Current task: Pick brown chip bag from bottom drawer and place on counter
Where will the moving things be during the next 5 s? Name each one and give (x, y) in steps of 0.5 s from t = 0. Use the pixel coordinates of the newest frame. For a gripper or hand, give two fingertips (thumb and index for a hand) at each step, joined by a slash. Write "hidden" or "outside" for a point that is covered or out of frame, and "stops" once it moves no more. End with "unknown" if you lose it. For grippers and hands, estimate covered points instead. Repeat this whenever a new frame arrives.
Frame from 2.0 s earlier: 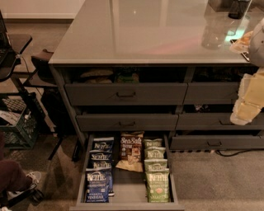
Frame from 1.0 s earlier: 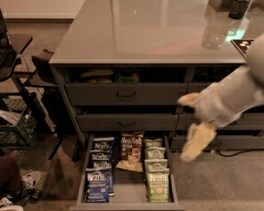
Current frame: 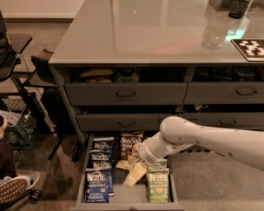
gripper: (127, 185)/(128, 159) (116, 176)/(125, 147) (113, 169)/(122, 142) (119, 168)/(129, 144) (126, 166)/(136, 147) (127, 164)/(136, 146) (126, 162)/(135, 145) (126, 162)/(135, 146) (126, 163)/(135, 147) (127, 163)/(135, 147) (128, 162)/(136, 147)
human hand: (6, 119)/(1, 116) (19, 113)/(12, 110) outside outside outside outside outside outside outside outside outside

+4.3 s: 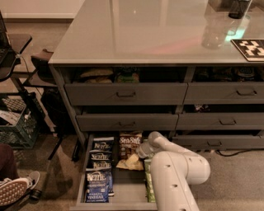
brown chip bag: (130, 151) (130, 151) (129, 151) (127, 153) (125, 155) stops
gripper: (127, 163)/(134, 148) (128, 162)/(135, 147) (129, 160)/(135, 149) (131, 158)/(134, 151) (132, 157)/(133, 154) (132, 157)/(133, 154) (132, 157)/(133, 154) (129, 159)/(133, 152) (123, 166)/(133, 146) stops

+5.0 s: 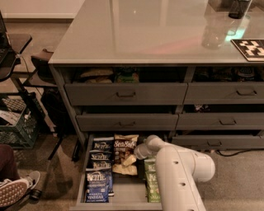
brown chip bag: (125, 155) (125, 155) (125, 155) (125, 155) (125, 155) (125, 154) (125, 154) (126, 154) (127, 152) (133, 148) (148, 141)
gripper: (123, 164)/(132, 148) (122, 165)/(131, 149) (121, 167)/(130, 150) (122, 167)/(130, 150) (122, 167)/(130, 150) (122, 167)/(129, 151) (123, 165)/(129, 153) (123, 164)/(127, 156) (125, 160)/(127, 155) (131, 154)/(133, 149) (146, 143)/(147, 139)

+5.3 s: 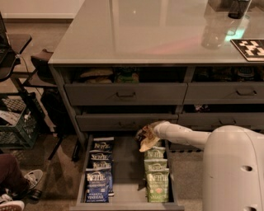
brown chip bag: (149, 136) (147, 139) (140, 138) (137, 131) (141, 118) (141, 119) (141, 120) (141, 125) (141, 126) (139, 133) (140, 135)
gripper: (146, 137)/(147, 134) (145, 140)/(146, 136) (139, 138)/(140, 135) (136, 131)/(137, 127) (139, 118)/(140, 115) (139, 119)/(140, 115) (139, 120)/(140, 116) (140, 125)/(140, 121) (139, 125)/(140, 121) (138, 132)/(138, 128) (139, 133)/(139, 129)

